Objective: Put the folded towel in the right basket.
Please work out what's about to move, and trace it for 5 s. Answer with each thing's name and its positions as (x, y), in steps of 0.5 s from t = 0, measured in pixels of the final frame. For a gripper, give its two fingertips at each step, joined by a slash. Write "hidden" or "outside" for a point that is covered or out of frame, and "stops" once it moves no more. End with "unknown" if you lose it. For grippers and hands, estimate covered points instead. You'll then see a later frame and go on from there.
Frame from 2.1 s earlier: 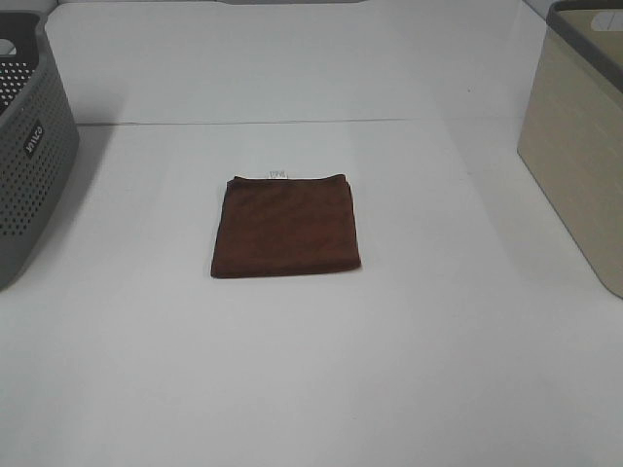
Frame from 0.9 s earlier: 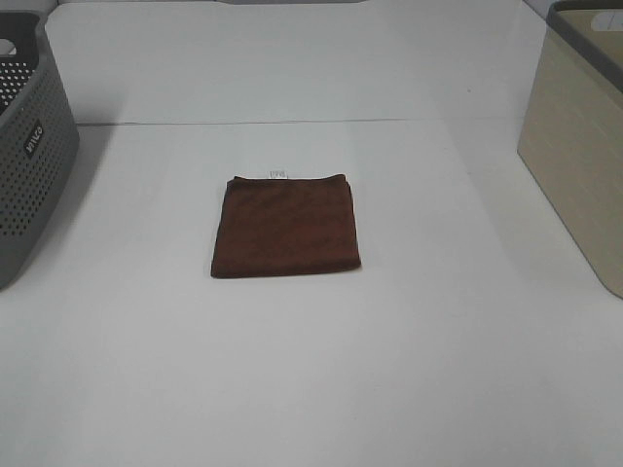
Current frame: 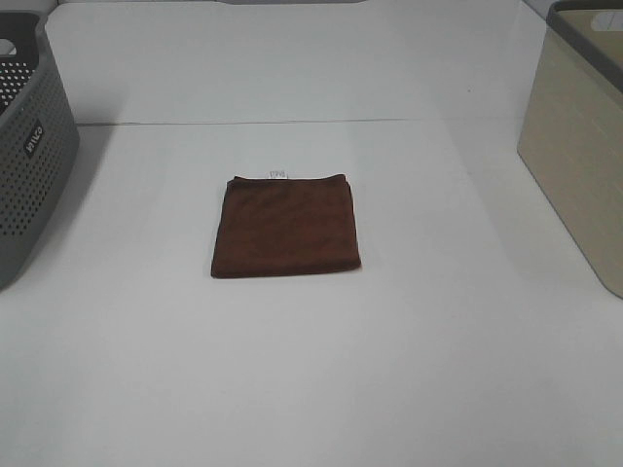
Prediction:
black robot gripper: outside outside outside outside outside outside (448, 112)/(518, 115) (361, 189)/(420, 190) (331, 214)/(387, 222) (311, 216)/(369, 225) (303, 219)/(338, 223)

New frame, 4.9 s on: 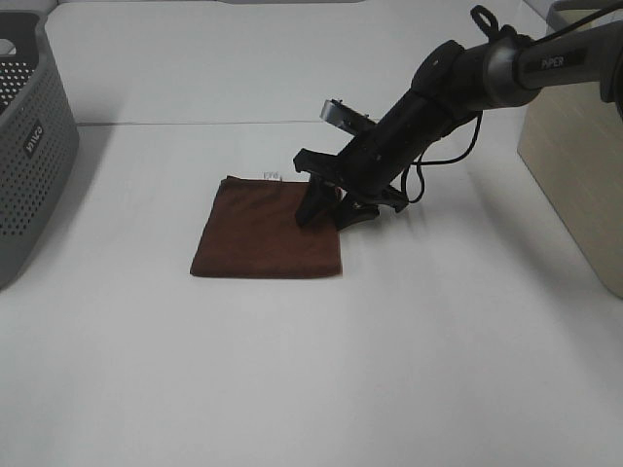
brown folded towel: (272, 230) (298, 214) (342, 181) (439, 108) (534, 58) (596, 48) hidden hidden hidden hidden hidden
black robot gripper: (301, 224)/(338, 228) (321, 191)/(340, 189) (352, 144)/(358, 138) (437, 59)/(443, 54) outside outside outside outside outside outside outside

